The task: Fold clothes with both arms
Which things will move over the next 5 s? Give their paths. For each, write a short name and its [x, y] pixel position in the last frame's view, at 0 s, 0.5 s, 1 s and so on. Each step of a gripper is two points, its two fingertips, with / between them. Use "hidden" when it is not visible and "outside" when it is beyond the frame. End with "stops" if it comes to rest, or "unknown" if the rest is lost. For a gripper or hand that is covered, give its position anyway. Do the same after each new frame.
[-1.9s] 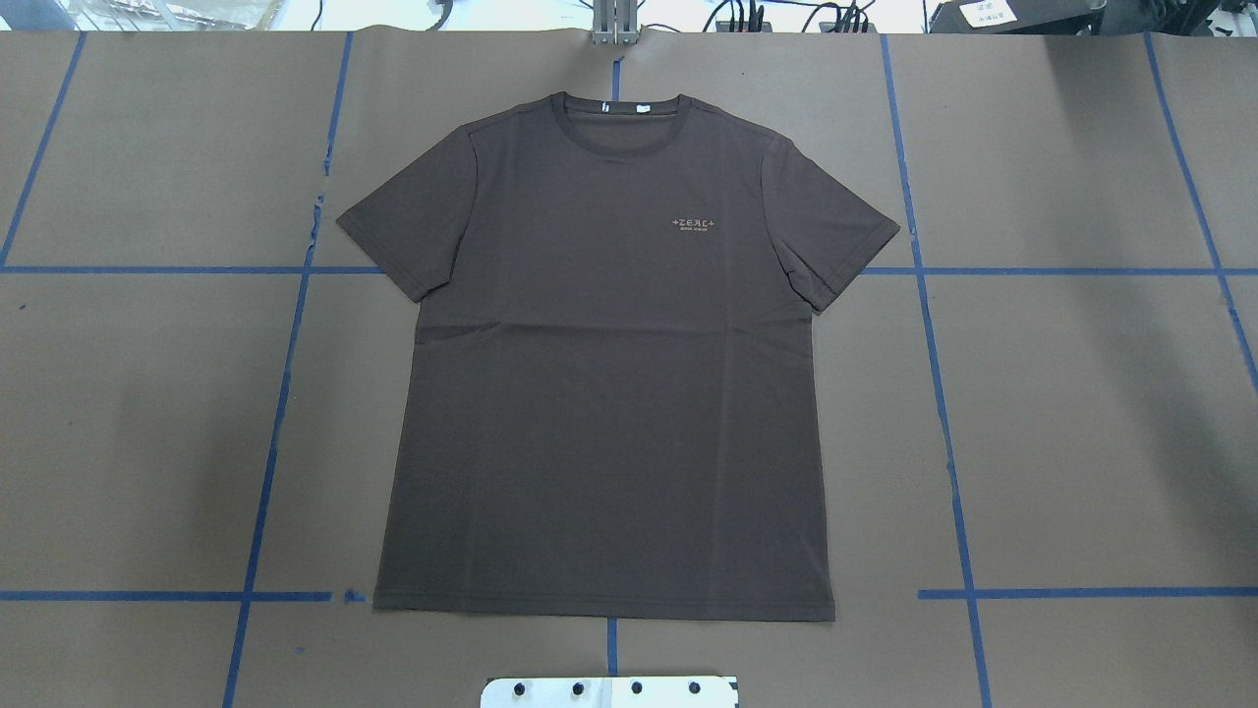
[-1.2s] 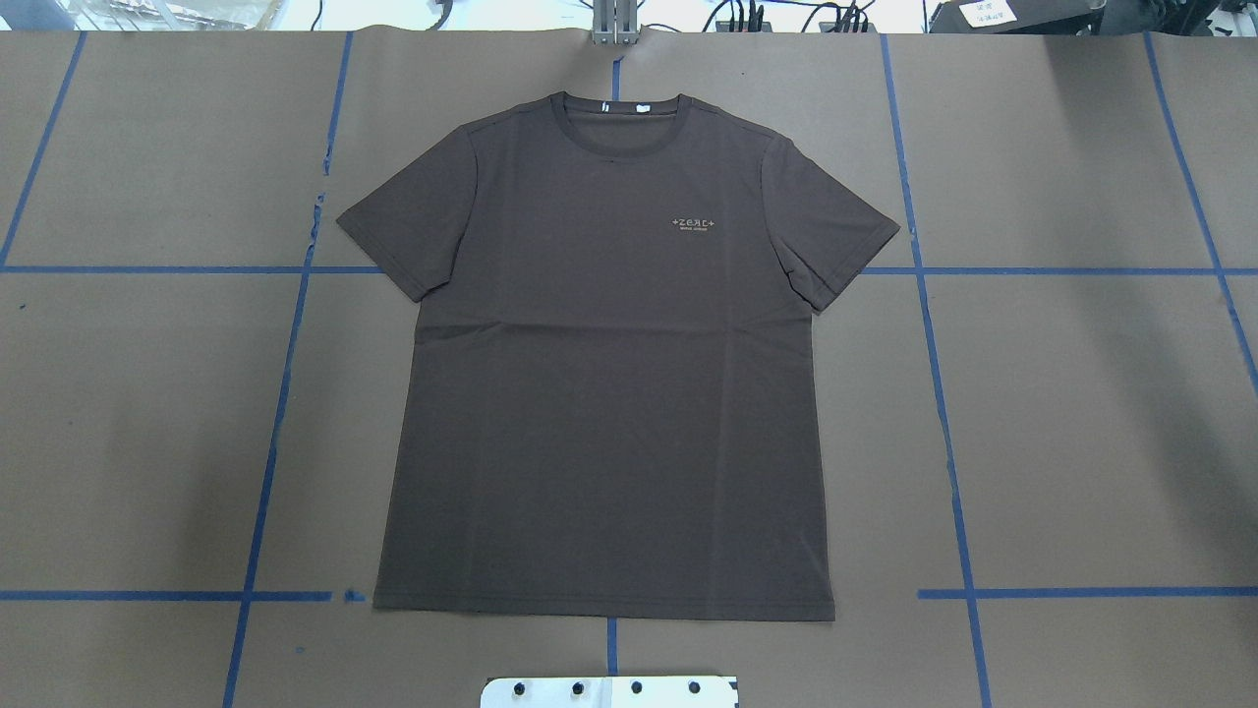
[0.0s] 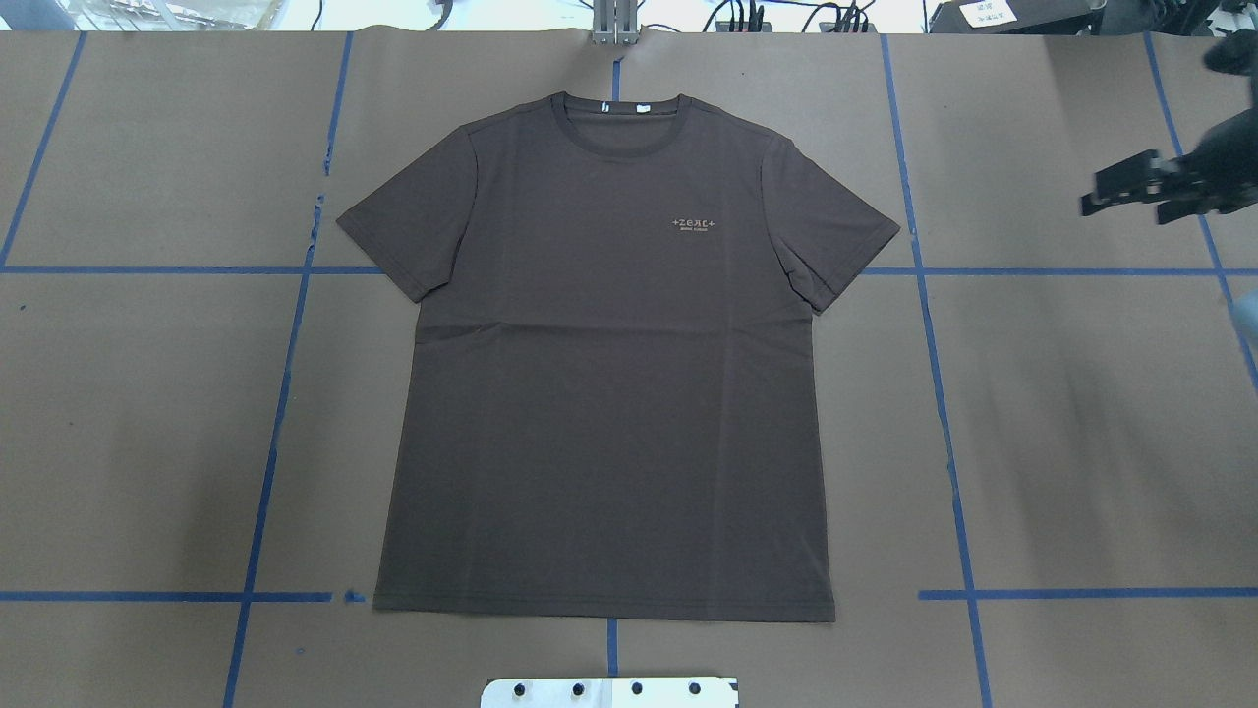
robot's right gripper: [1083, 206]/[1154, 214] [896, 182]/[954, 204] [852, 191]/[904, 211] [859, 199]/[906, 216] [867, 205]/[910, 222] [883, 219]/[883, 219] [885, 225]/[889, 226] [869, 216]/[904, 230] [869, 207]/[909, 222] [880, 214]/[919, 229] [884, 224]/[917, 237]

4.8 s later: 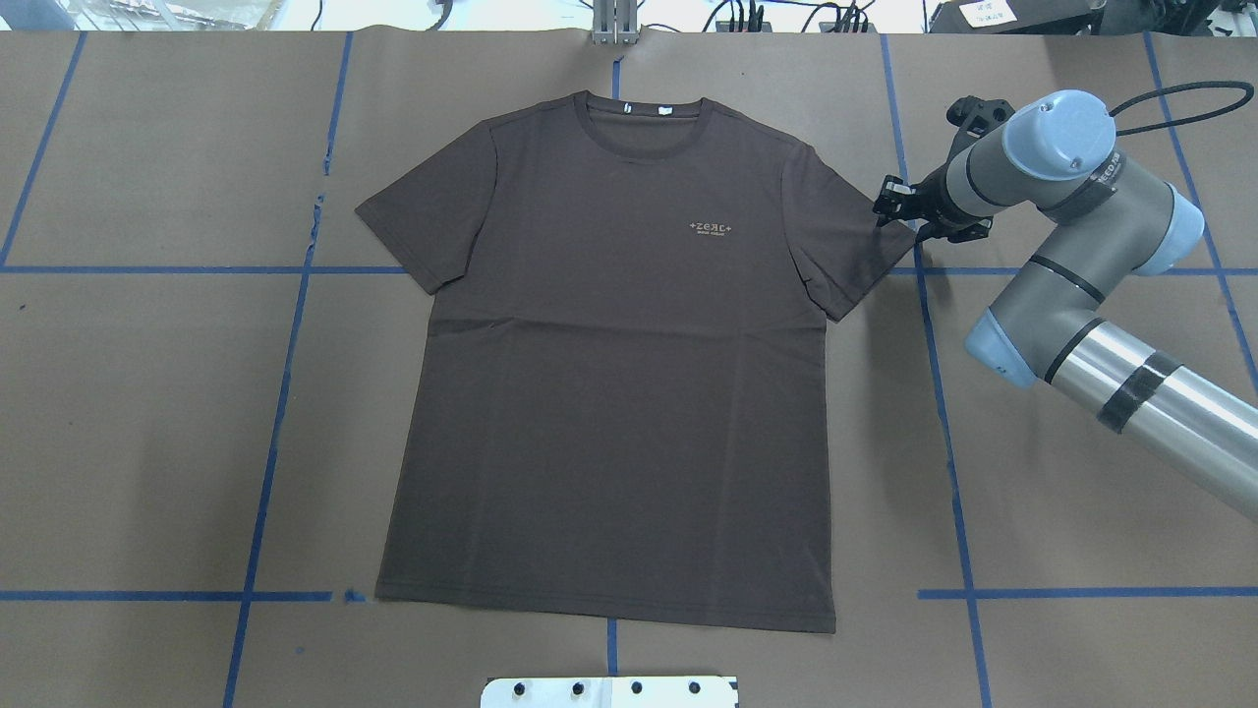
robot's left gripper: outside outside outside outside outside outside outside [180, 181]/[243, 175] [301, 183]/[362, 168] [342, 214]/[392, 203] [347, 212]/[392, 202]
robot's right gripper: [881, 221]/[918, 235] [894, 231]/[912, 237] [897, 234]/[899, 235] [862, 217]/[864, 218] [770, 179]/[772, 180] [703, 174]/[721, 183] [660, 149]/[723, 182] [741, 146]/[806, 186] [792, 137]/[858, 177] stops

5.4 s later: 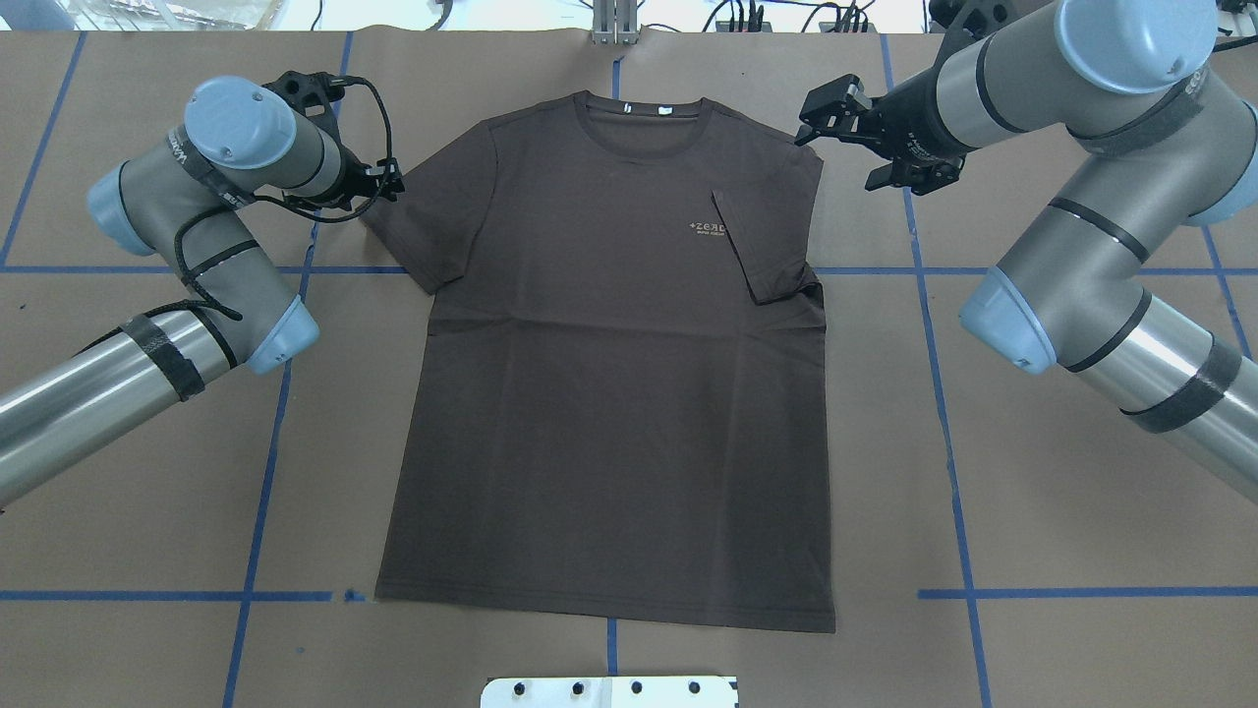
robot's left gripper: [351, 206]/[392, 197] [350, 207]/[388, 199] [373, 201]/[379, 199] [417, 178]/[419, 177] [510, 181]/[511, 181] [527, 171]/[534, 167] [499, 204]/[547, 178] [468, 233]/[520, 210] stops
robot's right gripper: [800, 140]/[865, 181] [800, 140]/[865, 181] [799, 141]/[864, 182] [799, 142]/[864, 183] [797, 142]/[862, 182] [792, 144]/[857, 185] [726, 216]/[790, 261] [664, 437]/[734, 481] [750, 532]/[810, 577] [776, 566]/[834, 607] [794, 590]/[846, 624]

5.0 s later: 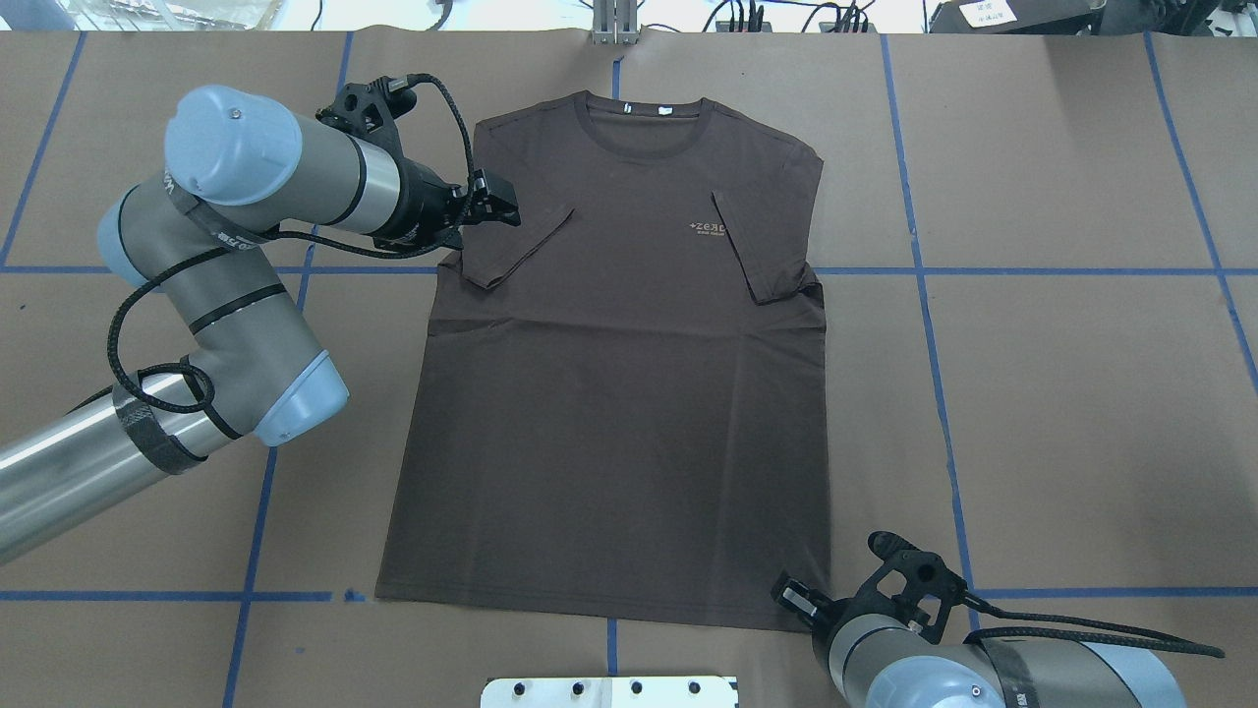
robot's left gripper: [464, 240]/[516, 218] [463, 241]/[515, 218] [462, 241]/[515, 219] [464, 240]/[516, 218] [464, 240]/[516, 218] [464, 239]/[517, 217] [462, 240]/[516, 218] [455, 244]/[508, 221] [417, 370]/[470, 344] [364, 520]/[419, 493] [360, 569]/[412, 546]
robot's right gripper: [793, 589]/[846, 624] [802, 597]/[840, 623] [817, 611]/[823, 616] [820, 616]/[821, 617] [812, 610]/[836, 627] [805, 607]/[849, 635] [823, 620]/[827, 623] [818, 619]/[820, 620] stops

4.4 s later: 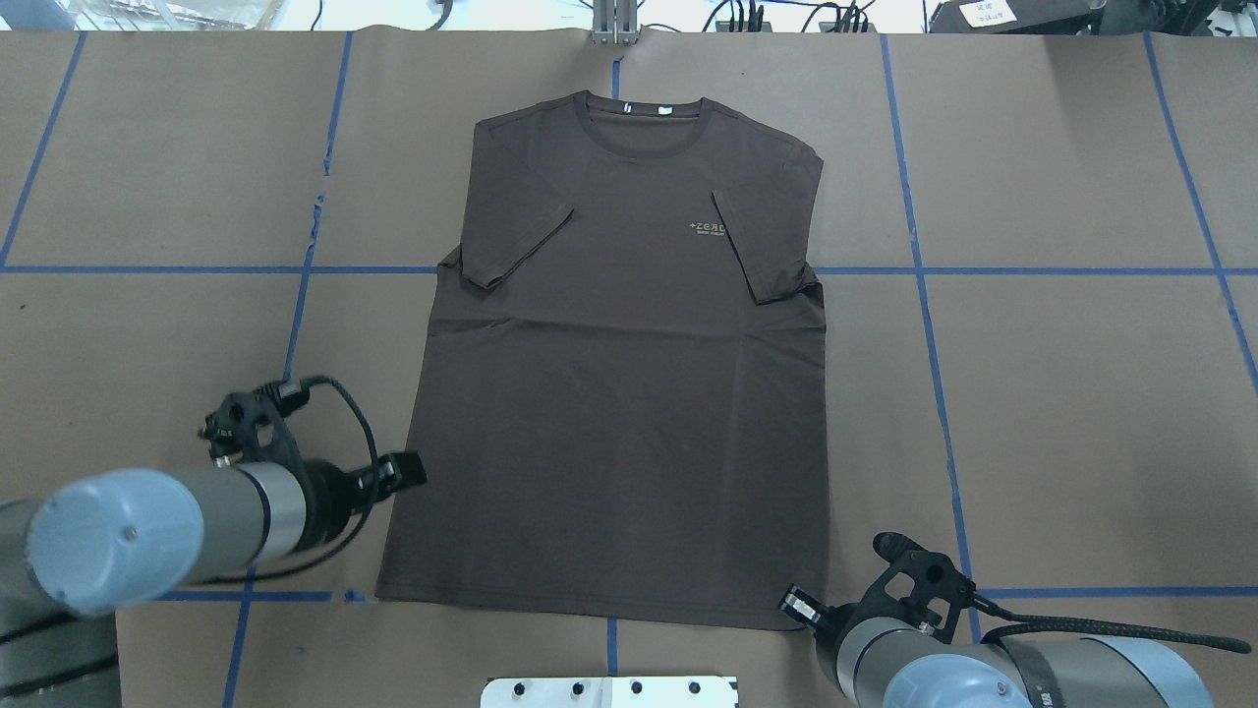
dark brown T-shirt: [621, 368] [621, 368] [621, 368] [621, 368] [621, 368] [622, 368] [629, 390] [627, 418] [625, 341] [617, 295] [617, 284]
robot's left gripper: [367, 498]/[423, 471] [359, 566]/[412, 542] [367, 582]/[418, 560] [368, 593]/[416, 573] [374, 595]/[413, 578] [404, 594]/[405, 593] [425, 653]/[426, 652] [426, 671]/[427, 671] [419, 386]/[420, 386] [410, 242]/[411, 242] [427, 212]/[428, 211]
robot's right gripper: [816, 615]/[818, 616] [817, 615]/[819, 616] [817, 614]/[819, 615] [818, 614]/[820, 616] [818, 614]/[820, 616] [819, 615]/[821, 616] [844, 630]/[846, 631] [869, 609]/[871, 610] [821, 406]/[823, 407] [821, 261]/[823, 262] [804, 202]/[805, 203]

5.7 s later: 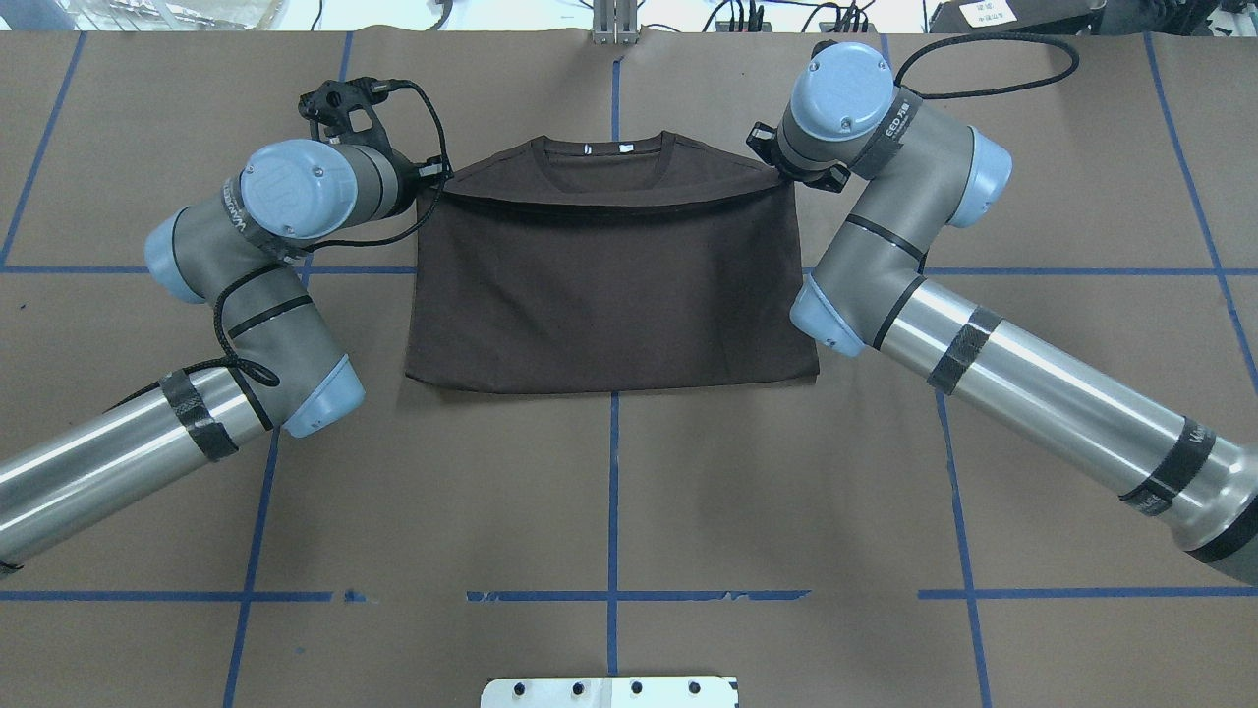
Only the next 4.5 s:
robot's right gripper: [786, 175]/[788, 176] [752, 161]/[782, 179] [749, 265]/[799, 308] [775, 310]/[823, 352] [784, 338]/[831, 377] [810, 363]/[821, 372] [816, 373]/[816, 373] [816, 374]/[817, 375] [784, 352]/[826, 386] [793, 354]/[823, 379]

